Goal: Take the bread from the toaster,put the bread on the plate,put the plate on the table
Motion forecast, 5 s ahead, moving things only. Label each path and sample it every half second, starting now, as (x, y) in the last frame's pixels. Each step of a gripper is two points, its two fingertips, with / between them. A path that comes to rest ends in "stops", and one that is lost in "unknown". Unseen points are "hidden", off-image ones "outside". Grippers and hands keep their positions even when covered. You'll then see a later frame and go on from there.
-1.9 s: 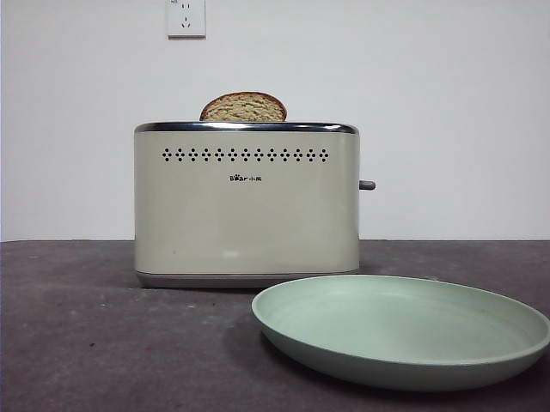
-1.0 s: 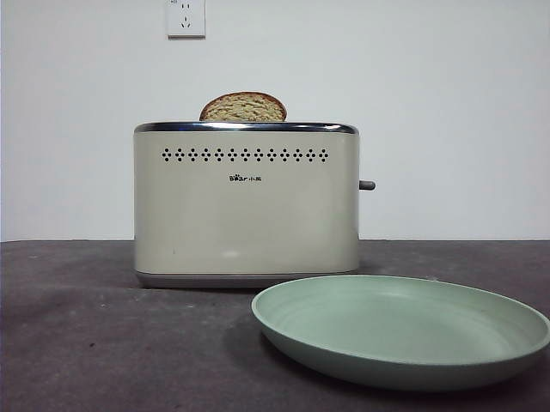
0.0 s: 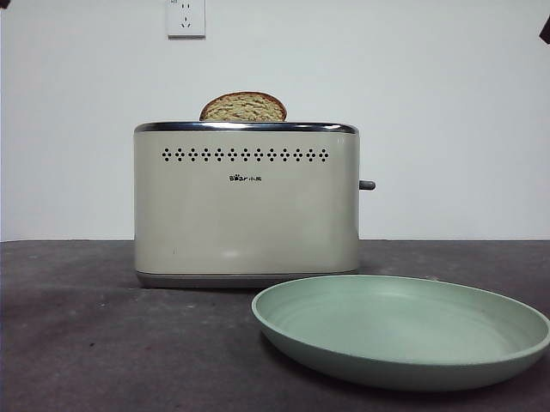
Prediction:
slice of bread: (244, 139) (244, 139) (244, 139) (244, 139) (244, 139) (244, 139) (244, 129) (238, 84) (205, 16) (152, 8) (99, 49)
left gripper: outside outside (89, 21)/(107, 0) (155, 36)/(183, 6) (198, 77)/(228, 56) (222, 103)/(242, 96) (234, 101)/(243, 104) (235, 83)/(243, 85) outside outside outside
right gripper: outside outside outside outside outside outside outside outside outside (503, 165)/(548, 184) (477, 239)/(531, 257)

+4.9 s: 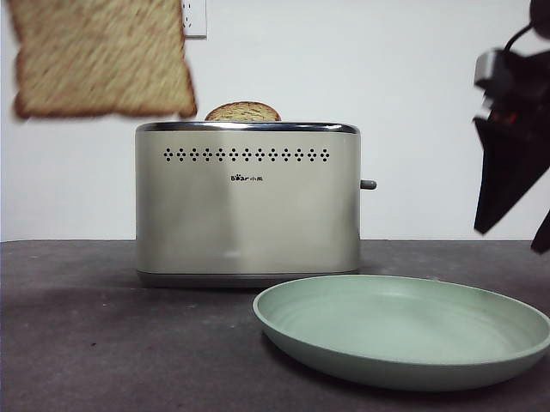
slice of bread: (101, 45) (79, 77) (82, 68) (112, 52) (168, 71) (212, 163) (221, 194) (245, 264) (258, 322) (251, 330) (251, 330)
light green plate: (401, 331) (401, 331) (392, 327) (354, 295) (255, 230) (196, 205) (208, 218) (236, 276) (254, 327) (248, 337) (248, 337)
left gripper: outside outside outside outside outside (176, 106)/(196, 82) (176, 154)/(217, 93) outside outside outside outside
right gripper: (479, 232)/(535, 251) (467, 290)/(503, 304) (463, 291)/(484, 298) (433, 261)/(445, 262) (358, 198)/(370, 197) (320, 174)/(332, 176) (323, 190)/(335, 191) (341, 241)/(353, 241) (353, 293)/(364, 293) (354, 260)/(380, 269) outside

